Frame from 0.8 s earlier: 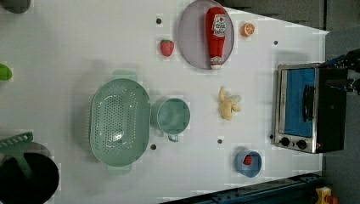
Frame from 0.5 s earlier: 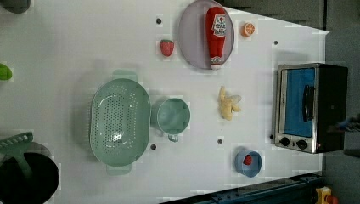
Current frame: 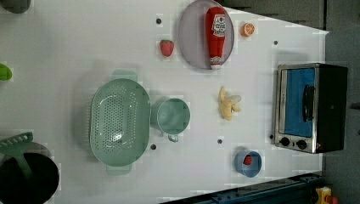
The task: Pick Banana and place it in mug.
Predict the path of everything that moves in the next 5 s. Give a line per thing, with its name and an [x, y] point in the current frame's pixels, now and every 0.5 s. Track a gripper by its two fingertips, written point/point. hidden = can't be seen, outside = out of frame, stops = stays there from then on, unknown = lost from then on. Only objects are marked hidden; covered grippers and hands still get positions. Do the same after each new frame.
peeled toy banana: [228, 104] [228, 104] [228, 104] [228, 104] [228, 108] [236, 112] [258, 113] [295, 117] [299, 122] [246, 131] [198, 133]
black robot gripper: [349, 107]/[358, 126] [280, 111]/[295, 128] [242, 108]/[258, 121] [227, 104]/[243, 115] [222, 105]/[234, 114] [230, 107]/[237, 112] [250, 106]/[259, 112] [285, 109]/[294, 116] [289, 114]/[298, 120] [236, 122]/[246, 129] [190, 126]/[200, 132]

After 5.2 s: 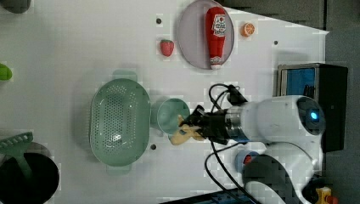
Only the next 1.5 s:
peeled toy banana: [185, 132] [178, 123] [173, 119] [169, 114]
black robot gripper: [179, 125]/[188, 131] [172, 117]/[184, 125] [179, 112]/[194, 126] [184, 108]/[202, 127]

